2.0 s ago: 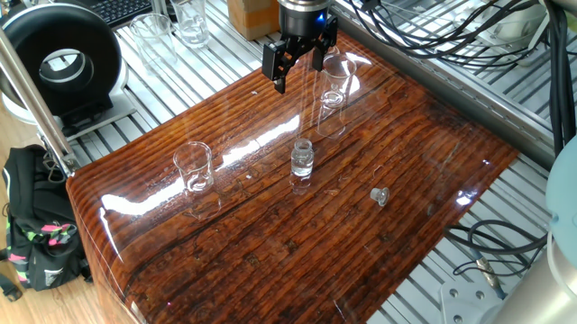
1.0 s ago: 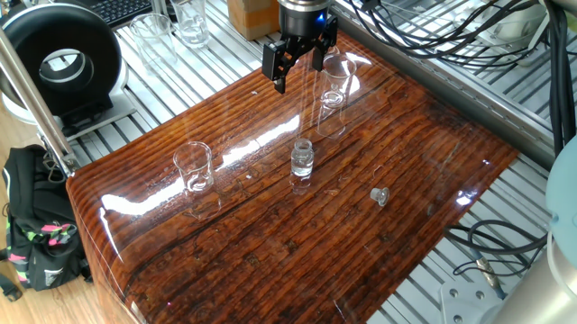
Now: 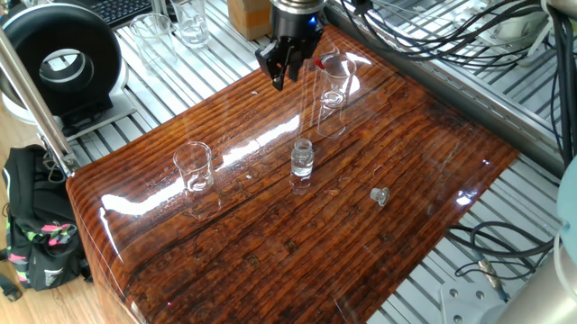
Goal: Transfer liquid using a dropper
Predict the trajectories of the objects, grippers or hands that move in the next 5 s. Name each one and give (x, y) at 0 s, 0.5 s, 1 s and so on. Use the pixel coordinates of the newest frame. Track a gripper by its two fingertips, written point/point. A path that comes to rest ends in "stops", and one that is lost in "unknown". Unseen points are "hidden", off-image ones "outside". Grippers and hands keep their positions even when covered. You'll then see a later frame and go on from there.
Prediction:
gripper: (282, 84)/(283, 84) (278, 86)/(279, 86) (279, 86)/(280, 86) (292, 76)/(292, 75) (306, 77)/(306, 76) (313, 74)/(313, 74) (319, 76)/(319, 75) (336, 82)/(336, 82) (323, 62)/(323, 61) (306, 49)/(307, 46) (302, 52)/(304, 41)

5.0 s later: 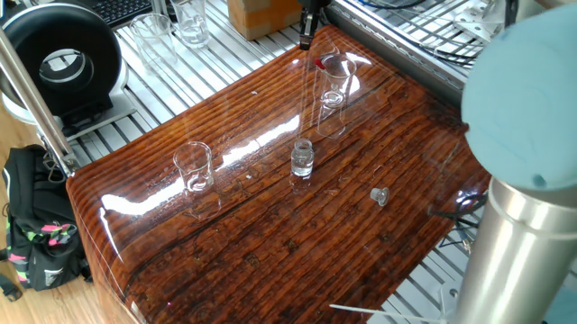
gripper: (303, 53)/(305, 42) (298, 54)/(300, 43) (306, 61)/(308, 50) (313, 67)/(315, 57) (312, 67)/(314, 57) (312, 70)/(314, 59) (314, 70)/(316, 59) (314, 71)/(315, 60) (314, 71)/(315, 60) stops

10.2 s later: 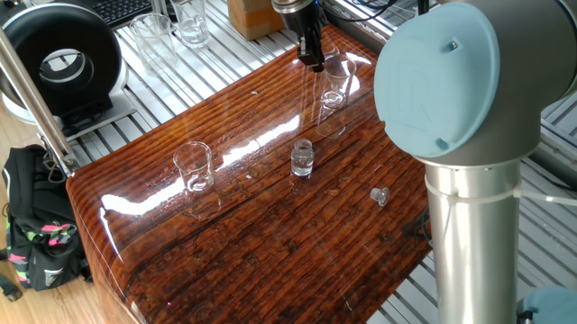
glass dropper with red bulb: (329, 79) (329, 79) (329, 79) (329, 80) (329, 80) (330, 79) (332, 76) (331, 74) (326, 70) (325, 69) (322, 67)
gripper: (318, 72)/(319, 63) (318, 72)/(320, 62) (318, 72)/(320, 63) (318, 72)/(319, 64) (318, 71)/(319, 65) (320, 67)/(320, 65) (325, 63)/(325, 63) (328, 59)/(329, 59) (322, 52)/(322, 51) (317, 46)/(317, 45) (323, 47)/(323, 46)

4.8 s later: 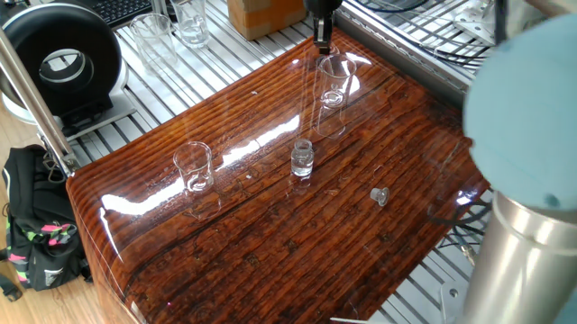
glass dropper with red bulb: (325, 69) (318, 63) (323, 66) (323, 66) (323, 66) (321, 69) (314, 86) (311, 93) (311, 93) (311, 93) (303, 109)
gripper: (322, 52)/(323, 52) (316, 46)/(317, 45) (323, 47)/(323, 46) (322, 47)/(322, 46) (326, 48)/(326, 47) (329, 46)/(329, 45) (325, 41)/(325, 40) (309, 60)/(309, 59) (306, 75)/(306, 74) (306, 82)/(306, 82) (297, 88)/(298, 88)

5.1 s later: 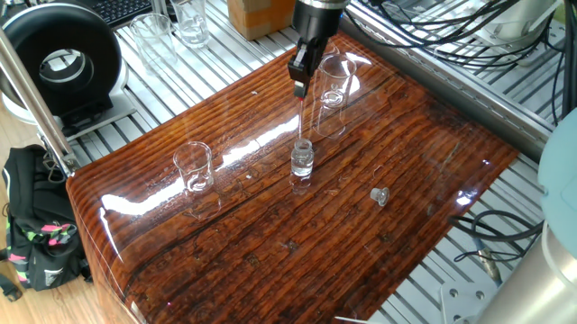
glass dropper with red bulb: (301, 112) (299, 119) (299, 122) (299, 125) (298, 129) (299, 130) (299, 131) (299, 131) (299, 133) (299, 138) (299, 139)
gripper: (298, 95)/(298, 95) (297, 102)/(297, 101) (296, 104)/(296, 104) (295, 109)/(295, 108) (295, 112)/(296, 111) (296, 113)/(297, 112) (296, 115)/(297, 115) (296, 119)/(296, 118) (297, 120)/(297, 120) (296, 123)/(298, 119) (294, 127)/(301, 117)

